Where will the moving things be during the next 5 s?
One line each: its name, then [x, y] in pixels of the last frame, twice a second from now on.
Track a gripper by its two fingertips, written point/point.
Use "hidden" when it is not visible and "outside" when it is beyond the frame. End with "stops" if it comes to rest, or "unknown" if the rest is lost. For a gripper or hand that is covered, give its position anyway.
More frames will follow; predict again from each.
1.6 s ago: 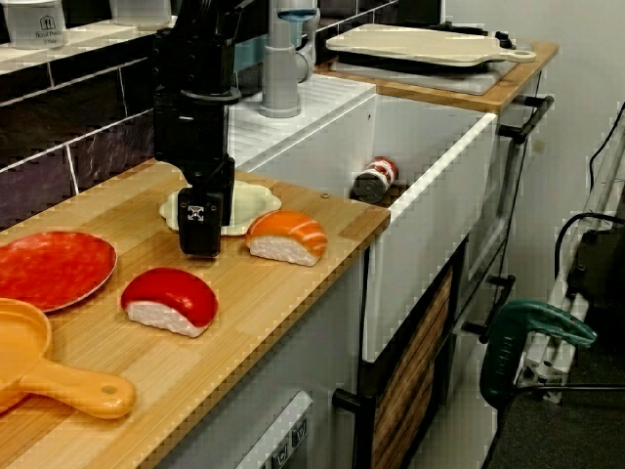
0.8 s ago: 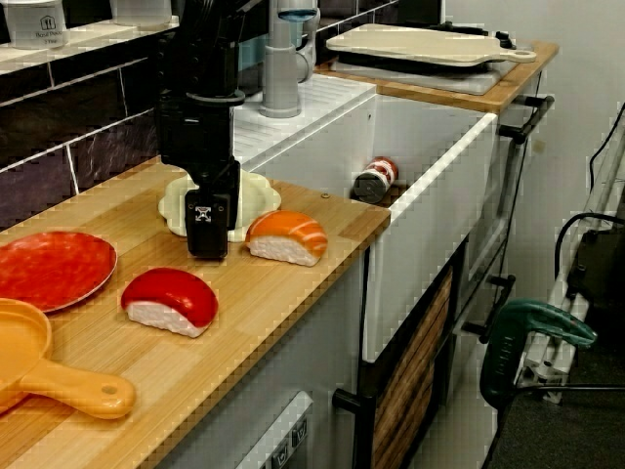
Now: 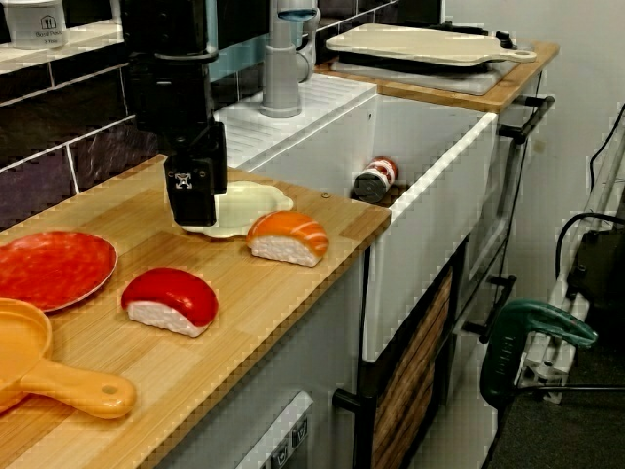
orange salmon sushi toy: [287, 238] [287, 238] [287, 238] [287, 238] [287, 238] [274, 230] [252, 217] [238, 200] [234, 189] [246, 184] [258, 179]
black robot gripper: [195, 224]/[210, 192] [216, 230]/[235, 198] [237, 236]/[260, 204] [255, 243]/[282, 209] [262, 251]/[289, 214] [253, 247]/[278, 211] [232, 235]/[256, 202] [218, 219]/[240, 186] [214, 206]/[236, 175] [228, 200]/[249, 169] [241, 193]/[263, 164]

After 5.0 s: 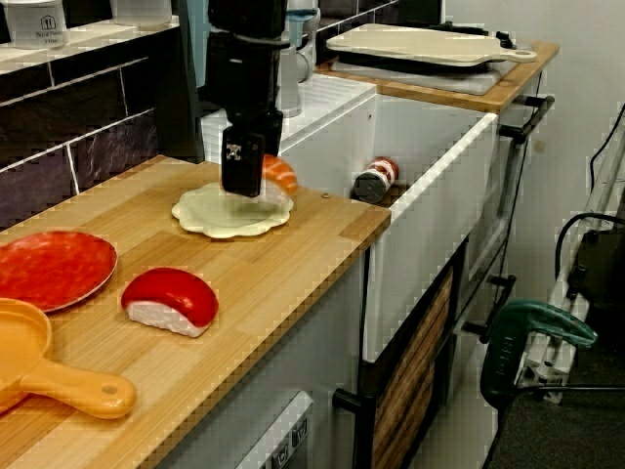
orange salmon sushi toy: [258, 179] [253, 189] [248, 198] [247, 199] [246, 199] [246, 198] [248, 195] [234, 192] [190, 195] [117, 210] [44, 224]
black robot gripper: [241, 193]/[263, 164] [237, 202]/[259, 172] [232, 211]/[255, 180] [225, 216]/[246, 182] [217, 221]/[236, 185] [221, 219]/[238, 184] [234, 213]/[248, 180] [225, 209]/[237, 178] [182, 214]/[193, 183] [108, 229]/[120, 197] [35, 245]/[47, 211]

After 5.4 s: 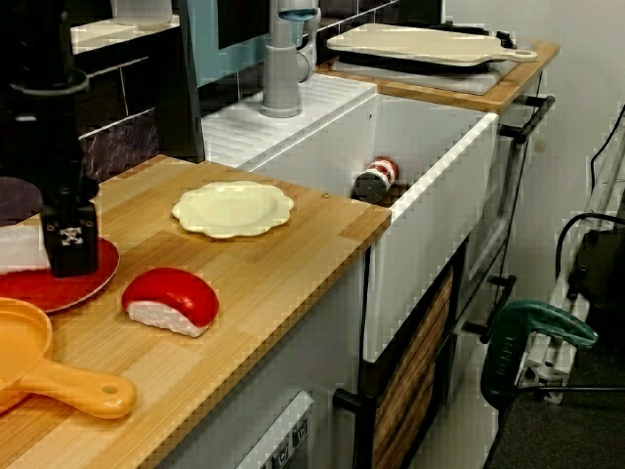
orange salmon sushi toy: [10, 249] [17, 255] [21, 259] stops
black robot gripper: [75, 274]/[71, 231] [94, 265]/[97, 223] [98, 250]/[118, 209] [80, 224]/[131, 186] [109, 260]/[167, 219] [142, 257]/[194, 221] [161, 262]/[208, 227] [157, 278]/[201, 239] [153, 293]/[195, 252] [151, 309]/[191, 265] [157, 322]/[193, 282]

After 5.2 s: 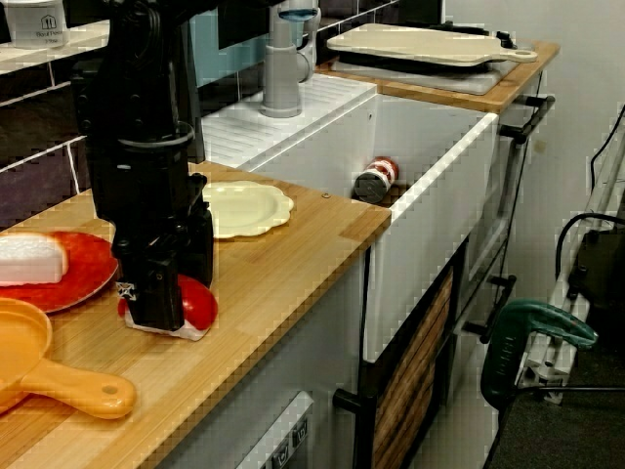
red tuna sushi toy: [168, 307] [165, 287] [152, 189] [146, 138] hidden hidden hidden hidden hidden [253, 76] [252, 88]
black robot gripper: [159, 327]/[193, 288] [157, 306]/[191, 269] [143, 205]/[179, 174] [135, 153]/[172, 124] outside outside outside outside outside [242, 84]/[273, 66] [242, 96]/[273, 77]

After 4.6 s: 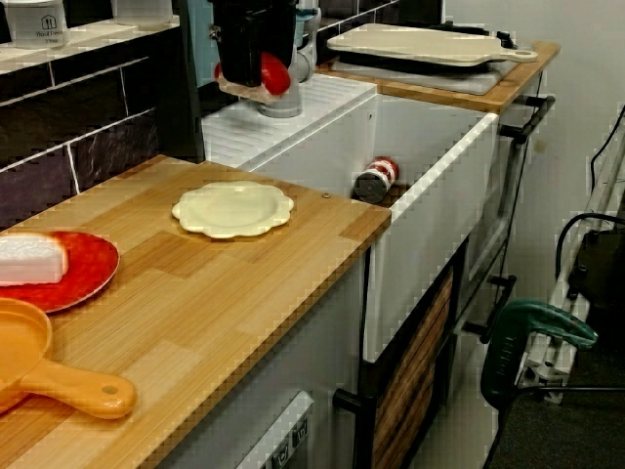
red tuna sushi toy: [253, 76] [252, 91] [250, 105] [248, 123] [241, 156] [243, 169] [244, 182] [245, 189] [246, 194] stops
black robot gripper: [242, 84]/[273, 66] [241, 99]/[273, 80] [241, 114]/[272, 94] [239, 133]/[270, 112] [232, 166]/[263, 147] [234, 179]/[264, 158] [236, 191]/[265, 170] [235, 197]/[266, 175] [232, 198]/[266, 176] [226, 199]/[263, 175] [207, 196]/[247, 172]

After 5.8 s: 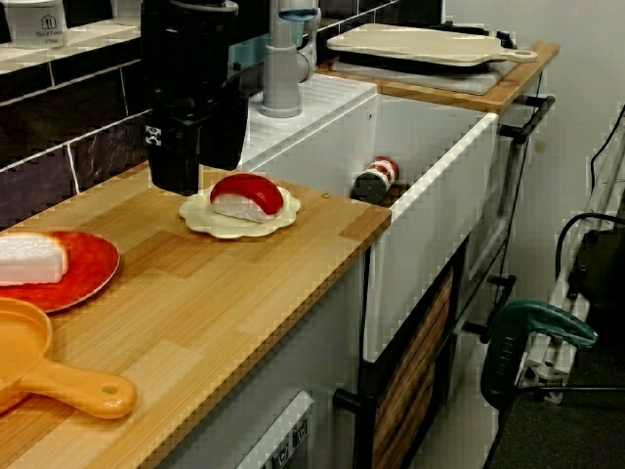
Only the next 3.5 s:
black robot gripper: [177, 192]/[220, 167] [134, 220]/[181, 192] [117, 234]/[163, 201] [108, 244]/[151, 207] [99, 254]/[139, 213] [84, 255]/[121, 212] [65, 250]/[101, 208] [47, 245]/[80, 203]

